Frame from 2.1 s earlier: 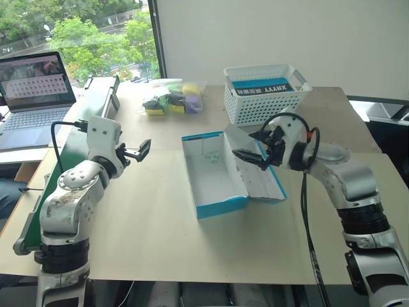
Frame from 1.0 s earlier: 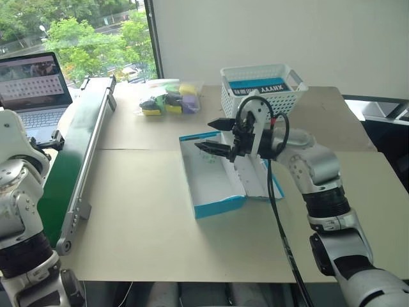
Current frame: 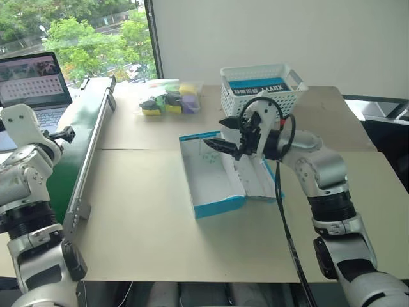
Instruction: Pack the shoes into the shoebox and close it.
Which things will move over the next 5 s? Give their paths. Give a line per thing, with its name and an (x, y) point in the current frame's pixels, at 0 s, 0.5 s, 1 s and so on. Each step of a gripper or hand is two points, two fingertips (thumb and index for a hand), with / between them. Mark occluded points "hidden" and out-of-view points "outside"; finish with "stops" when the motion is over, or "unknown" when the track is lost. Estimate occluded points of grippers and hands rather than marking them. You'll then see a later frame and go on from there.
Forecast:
grey sneaker with white sole: hidden hidden (91, 81) (86, 95) (79, 113) (70, 134) (69, 147) (115, 126) (182, 111) (208, 107) (206, 99)
left gripper: (35, 123)/(70, 127) (36, 128)/(72, 131) (41, 127)/(77, 129) (40, 132)/(76, 134) (28, 151)/(65, 151) (39, 158)/(73, 160) (51, 156)/(81, 160) (101, 137)/(124, 142) (168, 124)/(187, 130) (194, 120)/(213, 126) (191, 113)/(209, 119)
right gripper: (203, 140)/(219, 122) (204, 140)/(219, 121) (204, 140)/(220, 121) (199, 139)/(215, 121) (195, 140)/(212, 122) (196, 142)/(213, 123) (198, 142)/(214, 123) (204, 114)/(217, 107) (214, 81)/(220, 88) (223, 85)/(230, 90) (254, 87)/(260, 93)

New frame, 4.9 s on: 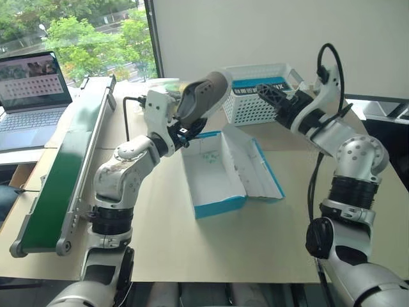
grey sneaker with white sole: (204, 99) (215, 97) (222, 96) (224, 94) (222, 114) (217, 162) (226, 170) (225, 173) stops
left gripper: (189, 113)/(207, 119) (199, 113)/(219, 118) (208, 111)/(226, 117) (205, 112)/(228, 120) (179, 124)/(205, 134) (150, 125)/(176, 135) (140, 123)/(168, 132) (137, 124)/(166, 134) (121, 132)/(150, 141) (42, 146)/(77, 147) (27, 161)/(63, 161)
right gripper: (257, 87)/(263, 93) (243, 87)/(248, 95) (238, 76)/(238, 90) (232, 82)/(234, 90) (228, 106)/(232, 109) (216, 151)/(223, 149) (223, 159)/(230, 156) (210, 158)/(223, 144) (213, 137)/(228, 122) (171, 155)/(179, 134) (153, 164)/(164, 143)

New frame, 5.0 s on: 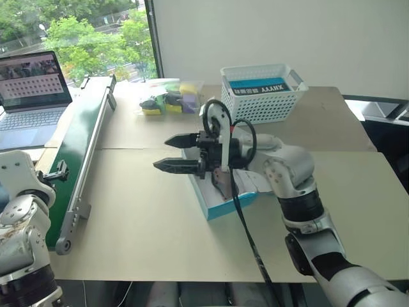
grey sneaker with white sole: hidden hidden (92, 93) (86, 107) (79, 128) (70, 149) (77, 161) (128, 136) (179, 110) (195, 113) (203, 126)
left gripper: (27, 161)/(63, 161) (34, 162)/(69, 161) (41, 162)/(75, 162) (47, 160)/(81, 160) (54, 155)/(86, 155) (62, 153)/(91, 155) (67, 163)/(90, 166) (115, 139)/(139, 146) (163, 116)/(188, 127) (166, 116)/(189, 126) (155, 123)/(175, 131)
right gripper: (153, 164)/(164, 143) (151, 167)/(165, 146) (150, 170)/(165, 150) (156, 171)/(171, 150) (157, 171)/(171, 150) (157, 171)/(172, 150) (163, 164)/(176, 146) (170, 135)/(181, 128) (178, 107)/(186, 111) (187, 107)/(194, 111) (198, 117)/(204, 119)
human hand: outside outside (8, 79)/(21, 67) (68, 93)/(77, 86) outside outside outside outside outside outside outside

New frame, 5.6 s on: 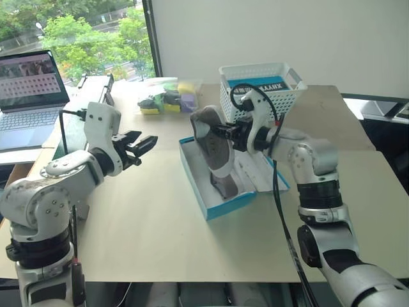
grey sneaker with white sole: (213, 141) (213, 174) (212, 176) (211, 180) (208, 183) (209, 183) (208, 184) stops
blue shoebox with hinged lid: (229, 171) (230, 171) (229, 169) (228, 172) (225, 174) (226, 174) (224, 174) (219, 175) (224, 169) (230, 157) (215, 169)
left gripper: (141, 132)/(158, 137) (138, 131)/(155, 137) (141, 132)/(157, 138) (152, 137)/(167, 145) (166, 144)/(179, 155) (184, 154)/(193, 168) (188, 165)/(194, 182) (181, 173)/(186, 191) (180, 172)/(185, 190) (180, 173)/(185, 191) (184, 166)/(191, 184)
right gripper: (211, 129)/(217, 127) (210, 163)/(217, 160) (196, 171)/(203, 164) (193, 173)/(200, 162) (203, 169)/(212, 158) (248, 172)/(256, 168) (261, 202)/(266, 201) (255, 187)/(259, 187) (256, 177)/(260, 176) (267, 157)/(272, 155) (235, 165)/(240, 162)

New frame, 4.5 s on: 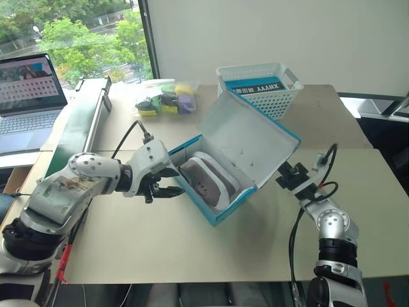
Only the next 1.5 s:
blue shoebox with hinged lid: (230, 157) (215, 169) (212, 178) (212, 178)
left gripper: (180, 173)/(185, 191) (184, 166)/(191, 184) (189, 155)/(198, 172) (188, 153)/(197, 170)
right gripper: (267, 157)/(272, 155) (235, 165)/(240, 162) (202, 172)/(209, 168) (196, 172)/(203, 168)

